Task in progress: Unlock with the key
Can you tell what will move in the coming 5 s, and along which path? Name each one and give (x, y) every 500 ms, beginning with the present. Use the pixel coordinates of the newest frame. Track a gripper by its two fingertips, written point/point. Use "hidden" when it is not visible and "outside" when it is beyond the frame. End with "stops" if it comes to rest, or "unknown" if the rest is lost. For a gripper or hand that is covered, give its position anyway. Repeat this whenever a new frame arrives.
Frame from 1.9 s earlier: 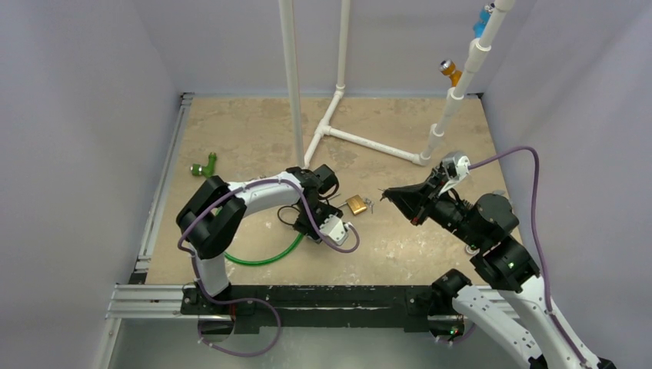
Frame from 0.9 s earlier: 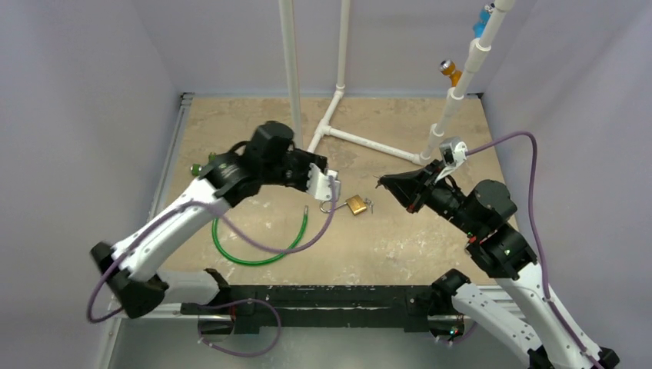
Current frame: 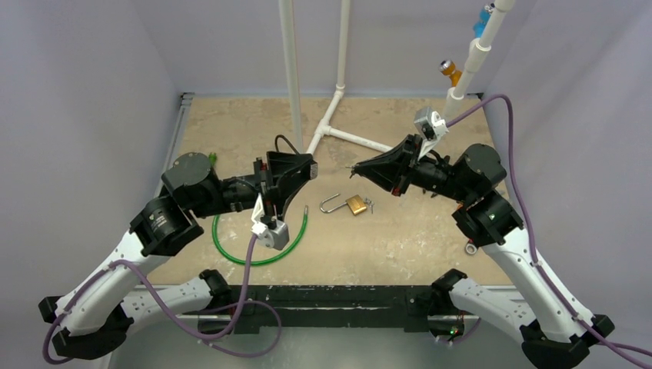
black cable padlock: (297, 157) (295, 148) (293, 139) stops
small silver keys on a ring: (350, 170) (344, 165) (337, 159) (330, 157) (324, 156) (322, 155) (320, 154) (319, 153) (317, 152) (318, 153) (323, 160)
robot's left gripper: (312, 159)/(313, 171) (315, 150)/(316, 162) (311, 135)/(313, 146) (312, 138)/(314, 149) (311, 137)/(313, 148) (309, 137)/(311, 148) (308, 138)/(310, 148) (309, 138)/(311, 148) (306, 136)/(308, 146) (309, 136)/(310, 146) (314, 138)/(314, 148)
robot's right gripper: (356, 165)/(357, 164) (349, 167)/(350, 165) (342, 157)/(343, 155) (338, 148)/(339, 146) (328, 150)/(329, 148) (327, 148)/(328, 147) (325, 149)/(325, 147) (324, 150)/(324, 148) (319, 147)/(320, 145) (322, 148)/(323, 147) (324, 155)/(325, 153)

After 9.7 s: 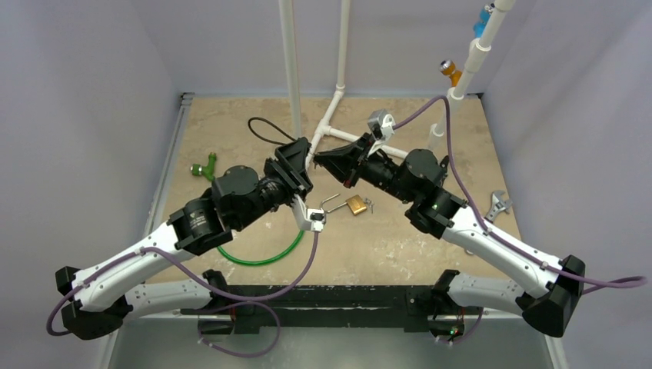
black cable padlock: (279, 136) (279, 137) (278, 138) (280, 142) (282, 145) (280, 144) (283, 148) (287, 152) (289, 168) (289, 199) (288, 223)
small silver keys on a ring: (315, 161) (314, 163) (312, 165) (311, 171) (312, 176) (308, 174) (313, 191) (326, 236) (342, 249) (347, 253) hidden
robot's left gripper: (308, 142)/(305, 149) (308, 137)/(305, 144) (306, 146)/(303, 152) (309, 152)/(305, 157) (311, 157)/(306, 162) (310, 157)/(304, 162) (311, 162)/(306, 167) (316, 166)/(311, 172) (320, 168)/(317, 177) (302, 222)/(300, 232) (304, 237)/(302, 247)
robot's right gripper: (315, 156)/(316, 154) (312, 155)/(313, 153) (310, 159)/(310, 158) (311, 166)/(312, 165) (312, 171)/(313, 169) (306, 169)/(307, 168) (307, 174)/(308, 173) (305, 185)/(313, 173) (328, 171)/(342, 155) (345, 225)/(359, 218) (344, 240)/(357, 234)

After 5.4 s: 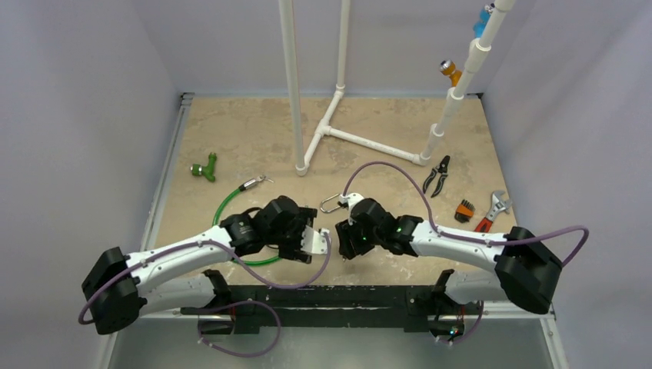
small silver keys on a ring: hidden hidden (343, 254) (336, 229) (329, 208) (327, 206) stops
robot's left gripper: (307, 217)/(303, 247) (311, 189)/(311, 224) (310, 191)/(309, 226) (317, 202)/(315, 237) (326, 196)/(326, 221) (329, 203)/(329, 205) (327, 198)/(328, 202) (328, 186)/(330, 206) (322, 196)/(322, 199) (320, 193)/(321, 206) (323, 194)/(323, 205)
robot's right gripper: (340, 251)/(352, 244) (339, 258)/(348, 251) (342, 252)/(343, 252) (335, 231)/(335, 230) (331, 204)/(332, 203) (329, 200)/(329, 199) (329, 200)/(329, 199) (325, 194)/(326, 193) (327, 196)/(327, 194) stops

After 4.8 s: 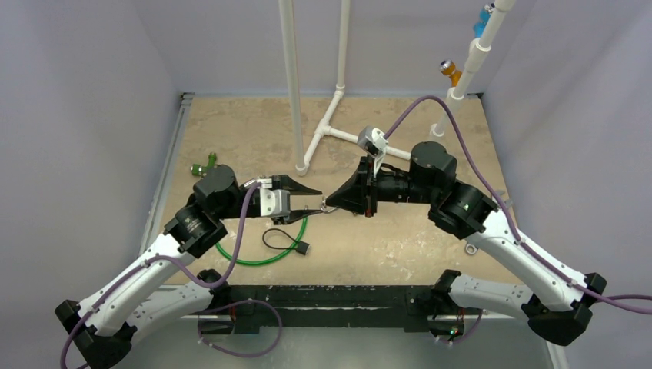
robot's left gripper: (322, 193)/(323, 208) (324, 199)/(324, 207) (323, 192)/(323, 193) (317, 196)/(317, 198) (315, 198)/(315, 199) (315, 199)/(315, 201) (315, 201)/(315, 202) (314, 200)/(314, 202) (314, 200)/(314, 201) (314, 183)/(313, 210) (315, 199)/(315, 204)
robot's right gripper: (327, 199)/(327, 198) (324, 200)/(325, 198) (324, 199)/(325, 197) (326, 202)/(326, 201) (327, 208)/(331, 198) (329, 192)/(334, 178) (318, 202)/(320, 190) (319, 207)/(321, 193) (315, 200)/(316, 198) stops

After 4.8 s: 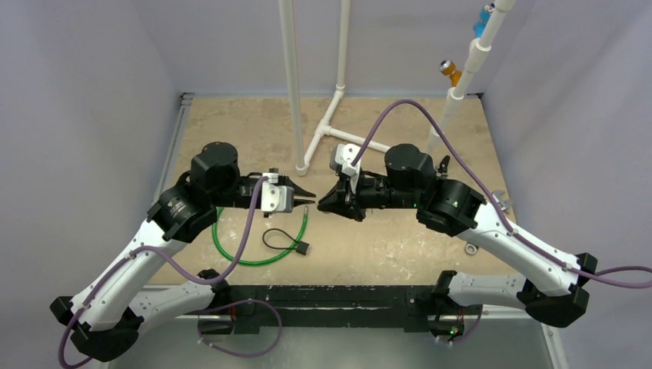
small silver keys on a ring: (317, 207) (315, 208) (314, 209) (306, 234) (303, 266) hidden hidden hidden hidden hidden (300, 240)
robot's left gripper: (315, 196)/(315, 200) (316, 205)/(314, 212) (315, 207)/(314, 208) (315, 207)/(314, 208) (310, 210)/(308, 222) (278, 197)/(279, 210) (261, 185)/(266, 205) (259, 186)/(265, 206) (259, 192)/(265, 212) (264, 201)/(267, 223) (293, 210)/(293, 231)
robot's right gripper: (318, 204)/(319, 202) (316, 205)/(316, 203) (315, 208)/(315, 206) (317, 210)/(319, 192) (322, 230)/(326, 215) (317, 245)/(322, 231) (305, 277)/(310, 260) (303, 279)/(308, 266) (300, 275)/(302, 269) (299, 263)/(299, 261) (300, 222)/(301, 221)

